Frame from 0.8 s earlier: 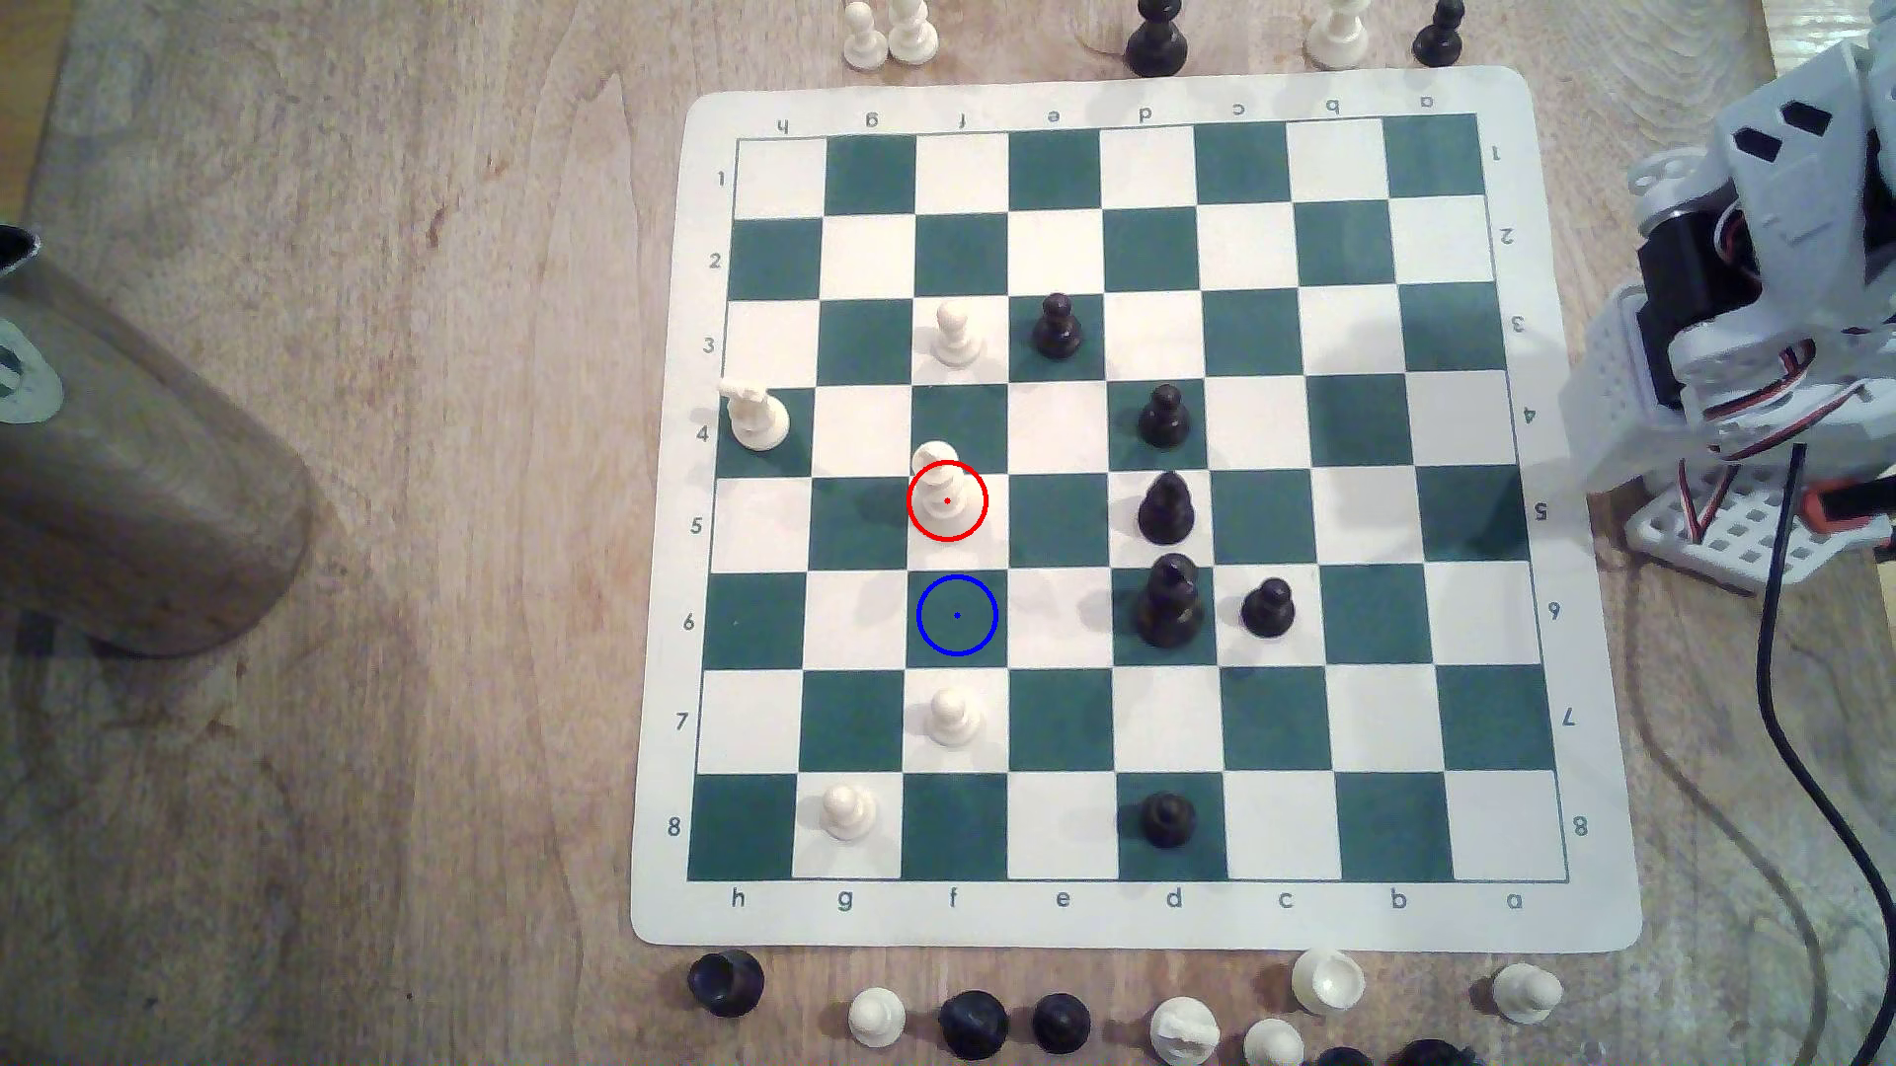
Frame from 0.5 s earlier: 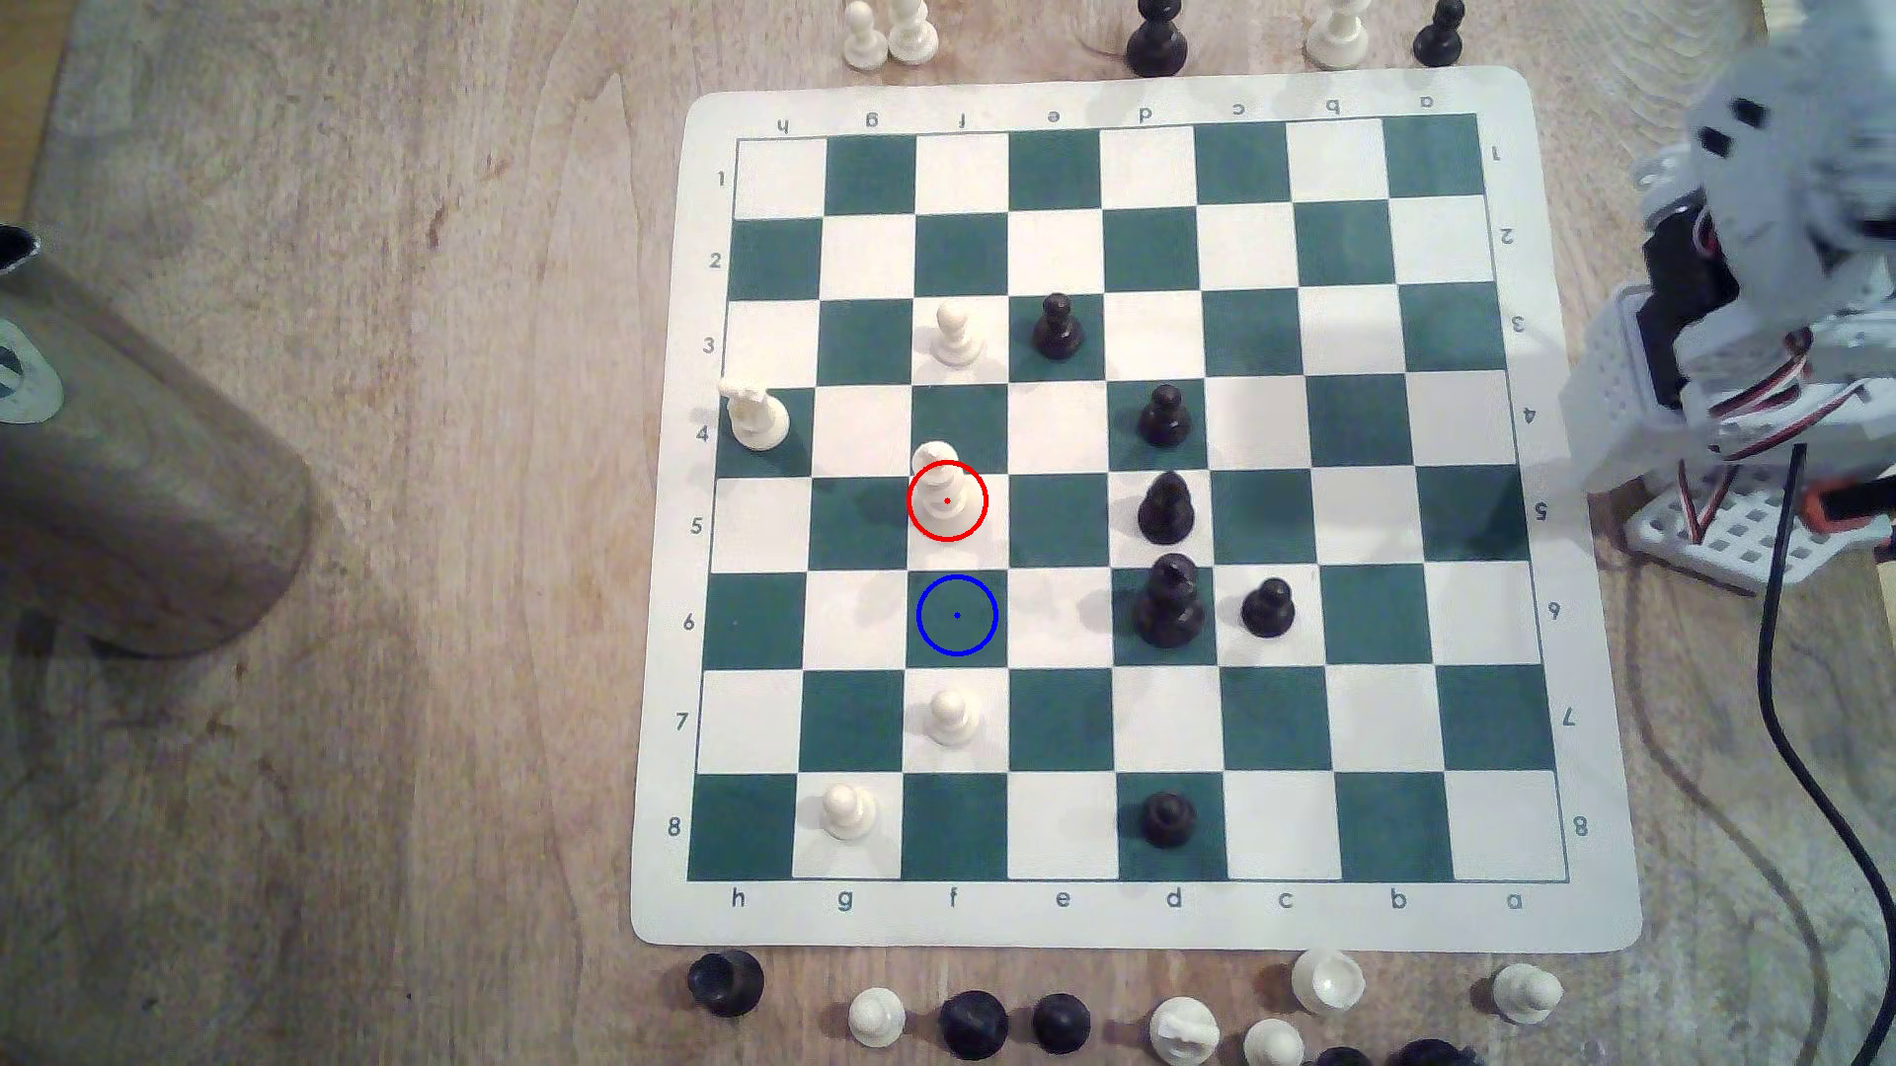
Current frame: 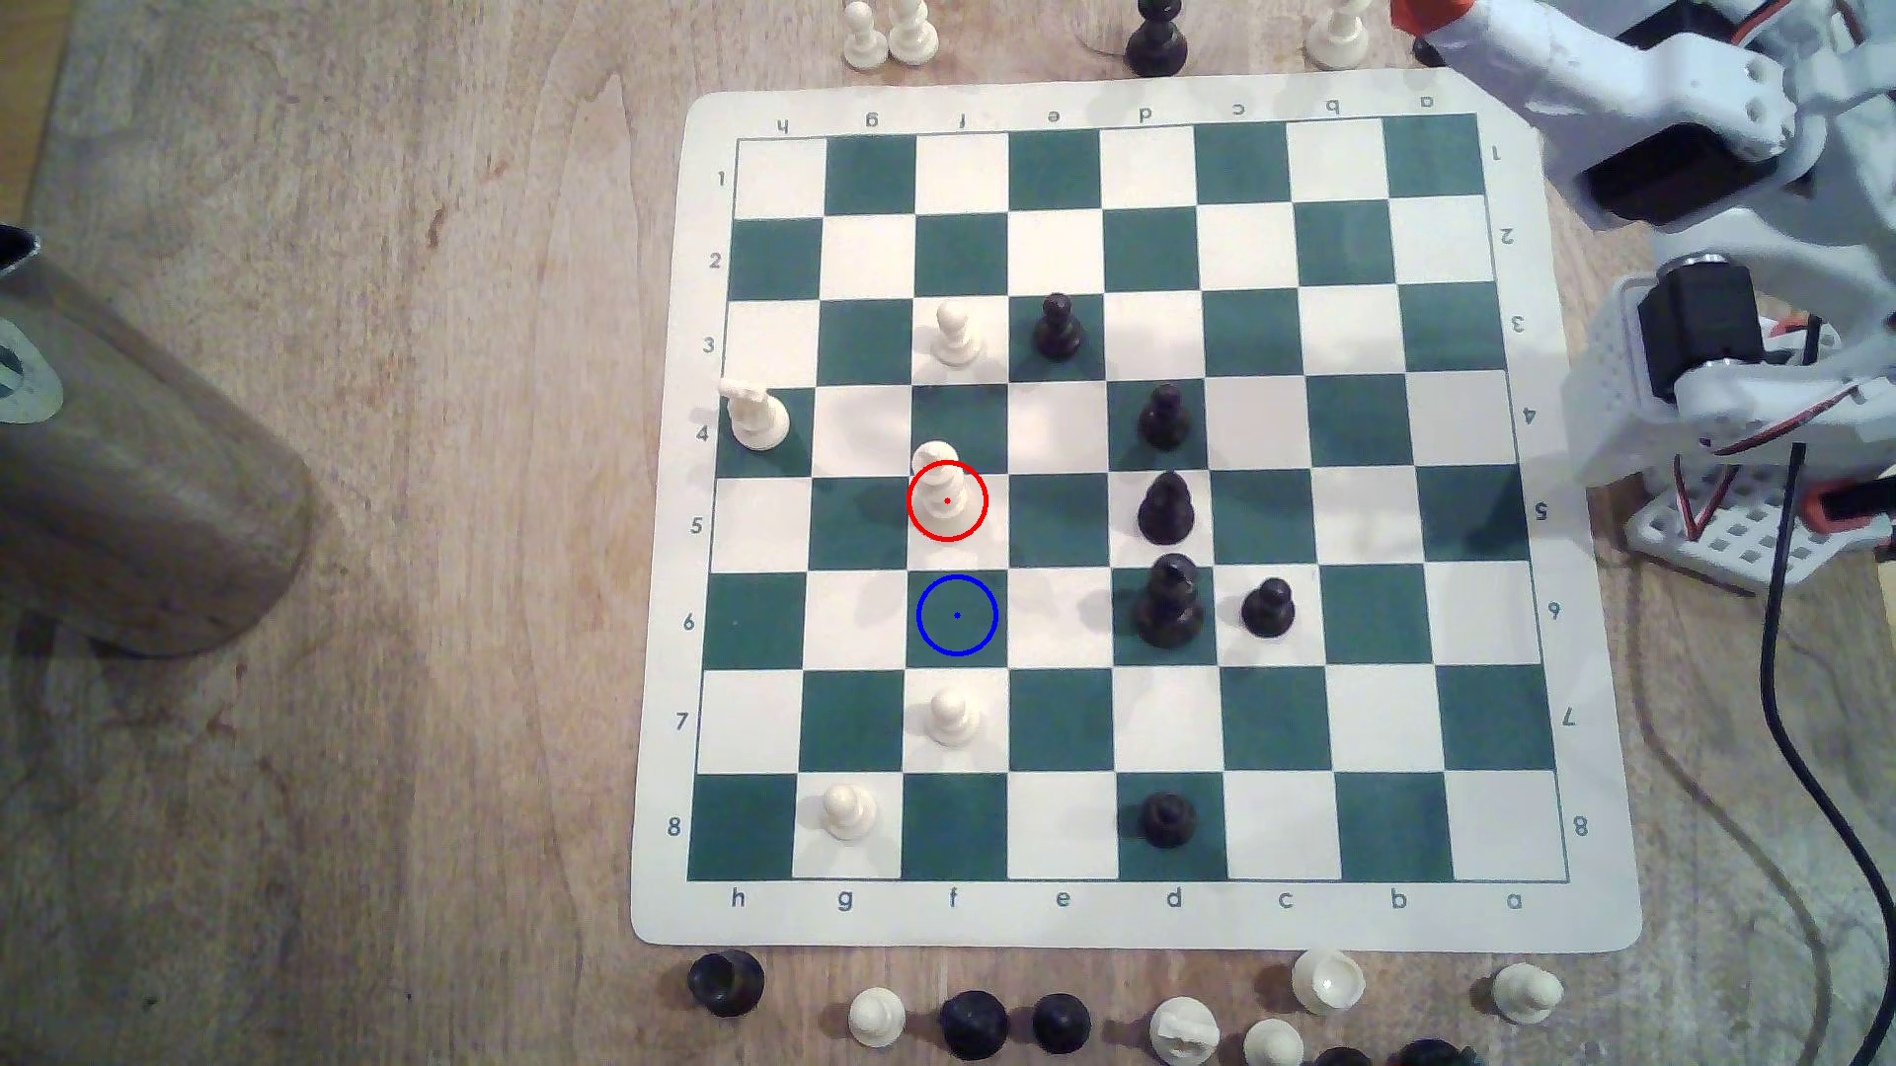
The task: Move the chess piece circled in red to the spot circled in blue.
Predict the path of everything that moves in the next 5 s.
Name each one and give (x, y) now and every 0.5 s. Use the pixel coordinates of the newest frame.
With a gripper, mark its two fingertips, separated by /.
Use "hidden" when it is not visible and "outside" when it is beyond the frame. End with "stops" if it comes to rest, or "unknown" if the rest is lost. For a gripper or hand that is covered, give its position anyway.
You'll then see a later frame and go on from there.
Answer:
white chess piece: (942, 489) (942, 489) (942, 489) (942, 489) (942, 489) (942, 489) (945, 485) (951, 476) (957, 468) (960, 563) hidden
gripper: outside (1141, 211)/(1143, 219) (980, 337)/(981, 368) (937, 390)/(935, 447) (920, 425)/(918, 481) (925, 438)/(924, 490) (927, 452)/(926, 499) (928, 465)/(928, 490) (967, 445)/(967, 470) (964, 520)/(969, 548) (930, 588)/(934, 614)

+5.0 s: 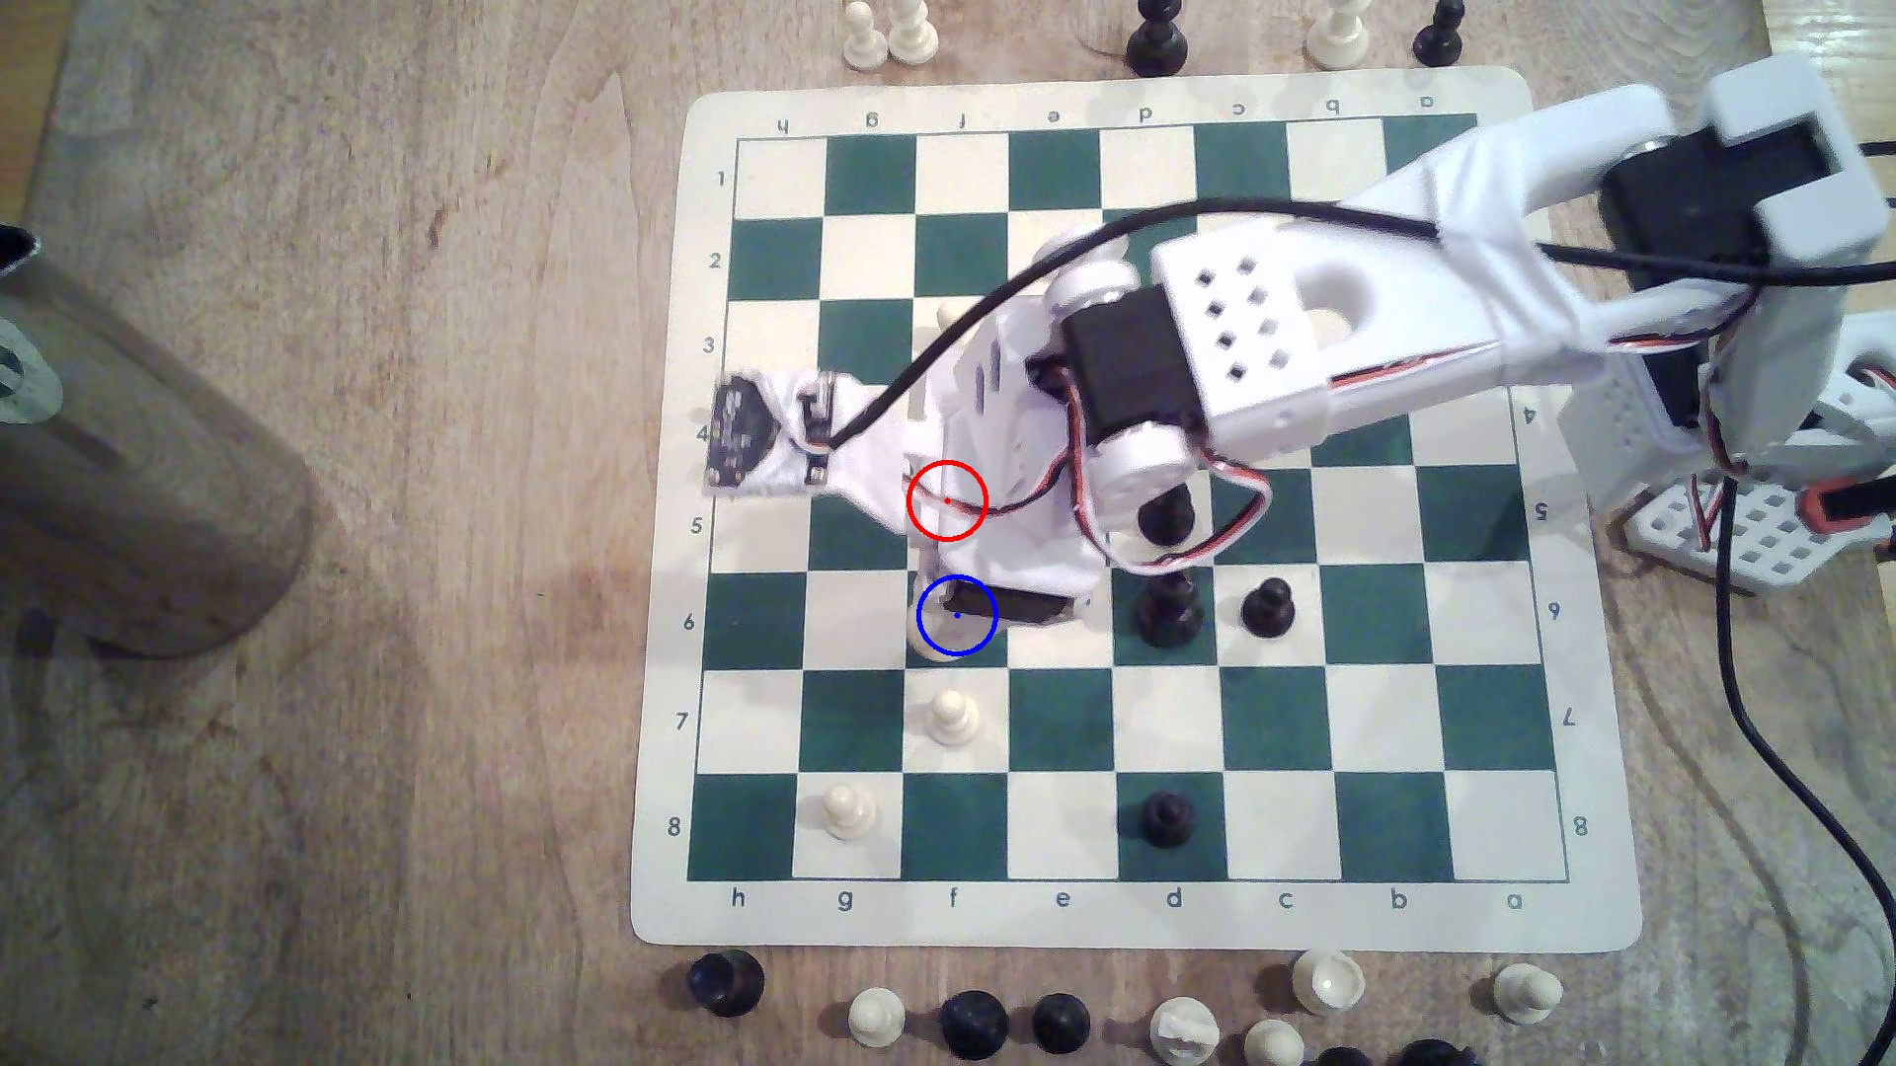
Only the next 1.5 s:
gripper: (930, 588)/(934, 614) (935, 580)/(939, 605) (942, 579)/(945, 605) (971, 575)/(983, 645)

